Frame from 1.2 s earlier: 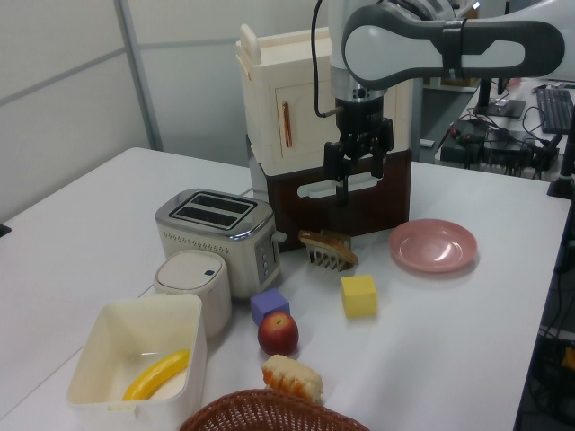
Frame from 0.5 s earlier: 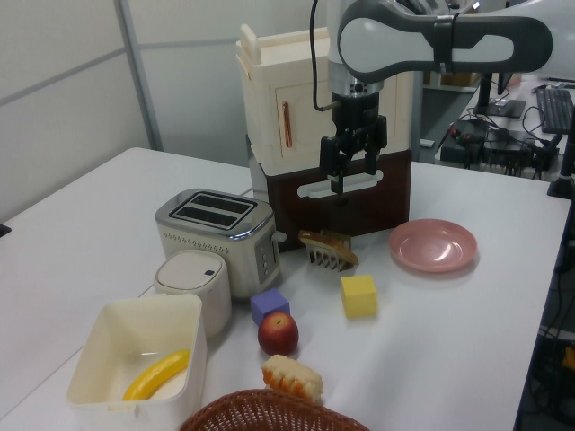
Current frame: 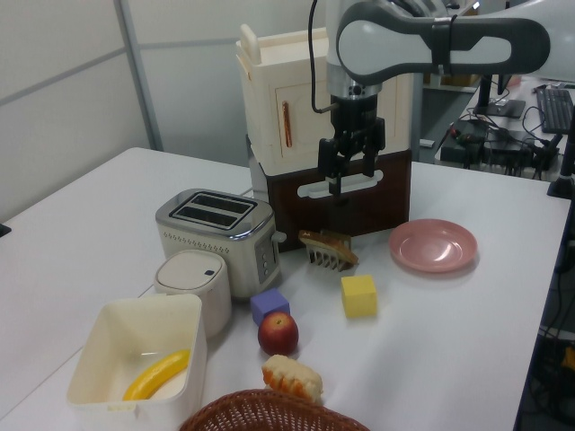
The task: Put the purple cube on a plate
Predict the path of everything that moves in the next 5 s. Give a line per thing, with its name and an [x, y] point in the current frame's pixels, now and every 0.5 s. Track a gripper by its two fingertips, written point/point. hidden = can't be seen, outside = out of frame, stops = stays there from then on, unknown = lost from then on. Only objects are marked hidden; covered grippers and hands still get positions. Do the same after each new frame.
purple cube: [270, 308] [270, 308] [270, 308] [270, 308] [270, 308] [270, 308] [270, 308] [271, 308] [271, 308] [270, 308] [275, 268]
gripper: [367, 176]/[336, 193] [341, 199]/[302, 206] [304, 248]/[263, 255] [301, 261]/[260, 271] [300, 274]/[261, 287] [295, 277]/[257, 290] [287, 290]/[249, 304] [287, 291]/[250, 305] [288, 297]/[252, 313] [281, 304]/[259, 314] [282, 266]/[259, 274]

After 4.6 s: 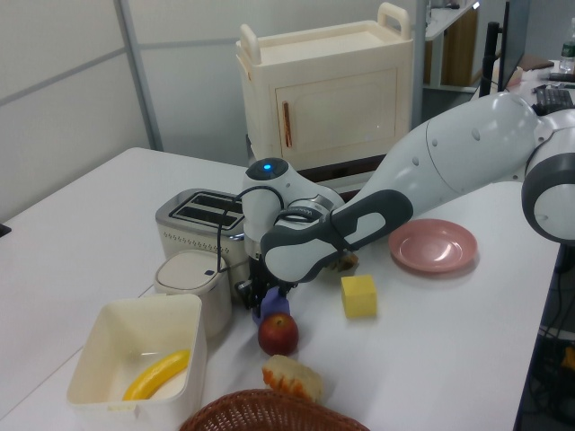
purple cube: [270, 308] [281, 254] [321, 210] [371, 203] [409, 200] [415, 210] [421, 216] [423, 217] [442, 236] [449, 243] [449, 243]
gripper: [281, 303]/[258, 313] [293, 243]/[269, 250] [335, 204]/[310, 210] [396, 190]/[372, 197] [421, 191]/[399, 199] [427, 206]/[406, 214] [432, 209]/[411, 218] [433, 210]/[413, 218] [441, 205]/[408, 217] [440, 201]/[406, 215] [387, 174]/[352, 189]

